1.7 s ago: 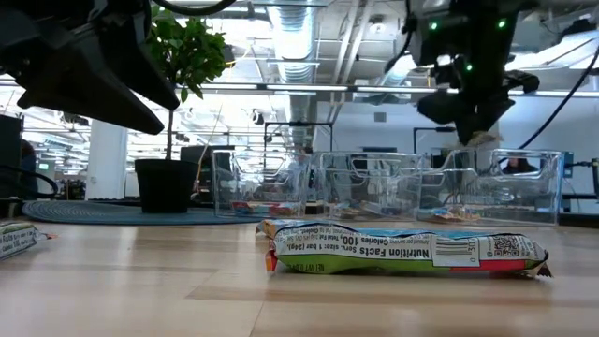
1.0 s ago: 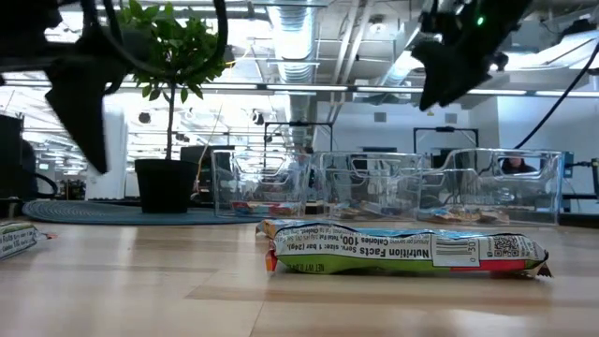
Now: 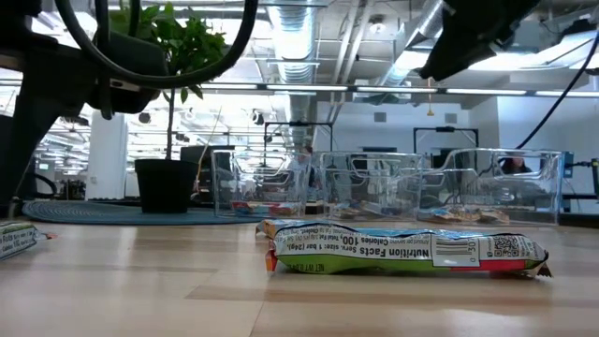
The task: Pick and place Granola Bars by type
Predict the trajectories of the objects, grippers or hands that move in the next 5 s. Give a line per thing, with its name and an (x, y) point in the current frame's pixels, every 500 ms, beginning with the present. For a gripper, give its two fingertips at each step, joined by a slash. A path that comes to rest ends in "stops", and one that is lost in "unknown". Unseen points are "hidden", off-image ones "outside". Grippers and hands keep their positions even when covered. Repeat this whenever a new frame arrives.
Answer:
red chocolate chip granola bar: (2, 242) (51, 239) (99, 237) (139, 235) (141, 235) (140, 233) (132, 226) (130, 229) (130, 232) (126, 232) (206, 155)
robot's left gripper: outside outside (104, 242)/(28, 257) (164, 216)/(120, 224) (170, 190)/(120, 190) (167, 219)/(118, 225) (150, 242)/(100, 250) (153, 237)/(109, 247) (161, 233)/(105, 248) (139, 239)/(107, 246) (195, 180)/(175, 187)
robot's right gripper: (422, 76)/(434, 78) (441, 45)/(446, 55) (453, 28)/(456, 41) (459, 38)/(460, 49) (460, 66)/(460, 68) stops

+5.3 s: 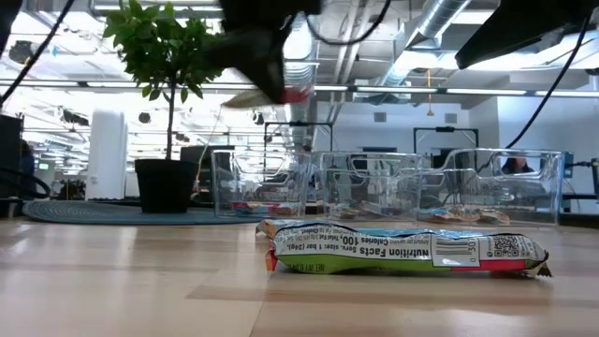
red chocolate chip granola bar: (268, 96) (295, 103) (287, 139) (285, 183) (273, 205) stops
robot's left gripper: (279, 100)/(275, 108) (300, 103)/(306, 105) (290, 139)/(297, 141) (285, 145)/(295, 148) (291, 147)/(298, 150) (305, 120)/(302, 122) (292, 110)/(276, 113) (302, 89)/(288, 89) (295, 81)/(279, 78) (267, 90)/(245, 92) (181, 191)/(162, 221)
robot's right gripper: (457, 61)/(457, 65) (459, 64)/(459, 68) (460, 65)/(459, 69) (464, 68)/(461, 71) (477, 77)/(470, 81) outside/(570, 82) outside outside outside outside outside

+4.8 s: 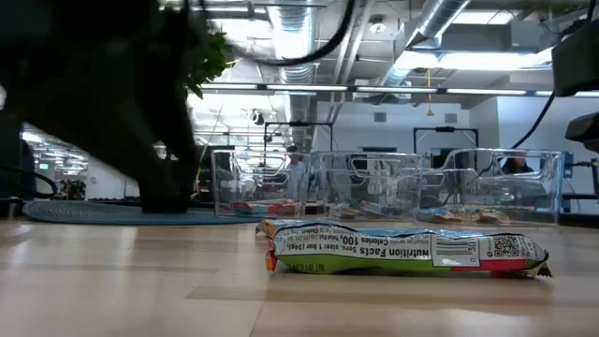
white and beige granola bar: hidden (585, 239) (570, 216) (532, 155) (479, 110) (464, 129) (474, 152) (483, 197) (487, 214) stops
robot's left gripper: (196, 167)/(171, 191) (176, 196)/(161, 228) (188, 208)/(176, 238) (189, 211)/(178, 240) (188, 211)/(177, 241) (186, 212)/(174, 242) (186, 212)/(174, 242) (191, 209)/(180, 240) (245, 171)/(225, 204) (263, 173)/(244, 204) (250, 177)/(231, 208)
robot's right gripper: outside outside outside/(584, 245) (530, 186)/(519, 179) (451, 110)/(457, 104) (440, 132)/(447, 125) (452, 151)/(462, 141) (440, 143)/(454, 126) (449, 117)/(457, 99) (530, 65)/(507, 64) (506, 90)/(451, 103)

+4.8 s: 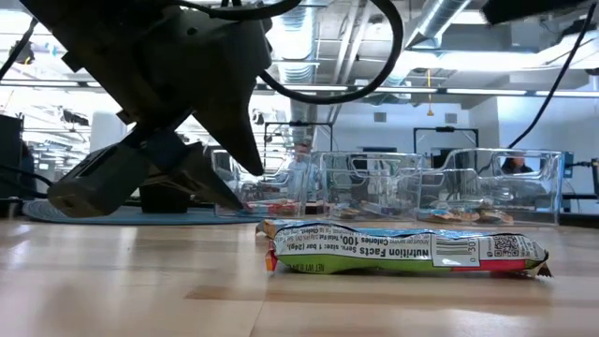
blue and green granola bar: (407, 250) (407, 250) (407, 250) (407, 250) (407, 250) (402, 250) (390, 252) (383, 252) (385, 241) (378, 177) (349, 98)
robot's left gripper: (259, 176)/(239, 208) (206, 183)/(184, 213) (186, 164)/(160, 200) (301, 120)/(269, 153) (384, 169)/(381, 180) (378, 214)/(377, 223) (353, 242)/(340, 252) (324, 261)/(305, 277) (303, 269)/(295, 276) (335, 191)/(328, 194) (319, 59)/(321, 67)
robot's right gripper: outside/(482, 18) (444, 166)/(401, 163) (439, 208)/(402, 200) (482, 221)/(434, 208) (580, 223)/(516, 198) outside/(544, 196) (588, 219)/(535, 195) (579, 219)/(529, 195) (564, 220)/(520, 196) stops

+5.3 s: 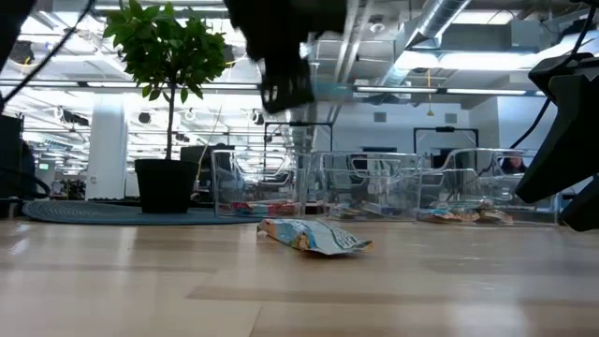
blue and green granola bar: (318, 92) (288, 126) (278, 158) (271, 195) stops
robot's left gripper: (299, 85)/(300, 92) (254, 135)/(256, 140) (246, 134)/(251, 146) (260, 115)/(263, 130) (246, 56)/(249, 74) (149, 1)/(149, 16) outside outside stops
robot's right gripper: (564, 220)/(521, 197) (564, 220)/(521, 197) (563, 222)/(522, 199) (524, 218)/(495, 198) (423, 196)/(421, 186) (309, 169)/(327, 182) (290, 165)/(315, 181) (285, 205)/(312, 214) (277, 196)/(306, 209) stops

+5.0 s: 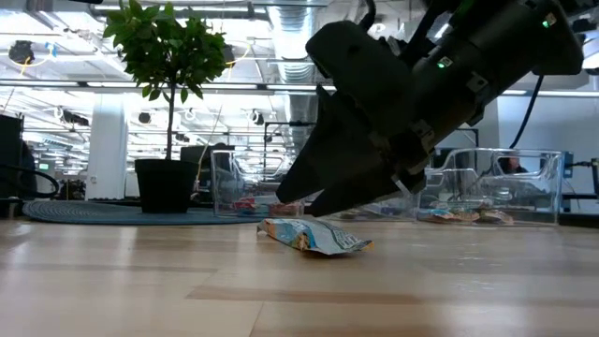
light blue and white nut bar: (314, 236) (314, 236) (314, 236) (314, 236) (314, 236) (313, 236) (313, 236) (312, 236) (315, 235) (320, 230) (329, 229)
robot's left gripper: outside outside outside/(105, 0) outside/(112, 3) outside/(113, 9) (116, 4)/(110, 16) (131, 9)/(128, 21) (143, 17)/(142, 29) (141, 25)/(138, 39) (140, 28)/(137, 42) (137, 33)/(133, 48)
robot's right gripper: (281, 195)/(309, 208) (286, 192)/(313, 204) (268, 160)/(295, 175) (244, 131)/(273, 146) (199, 150)/(236, 159) (270, 188)/(306, 195) (280, 190)/(317, 196) (271, 227)/(309, 229) (274, 246)/(310, 243) (278, 241)/(295, 233) (289, 223)/(300, 212)

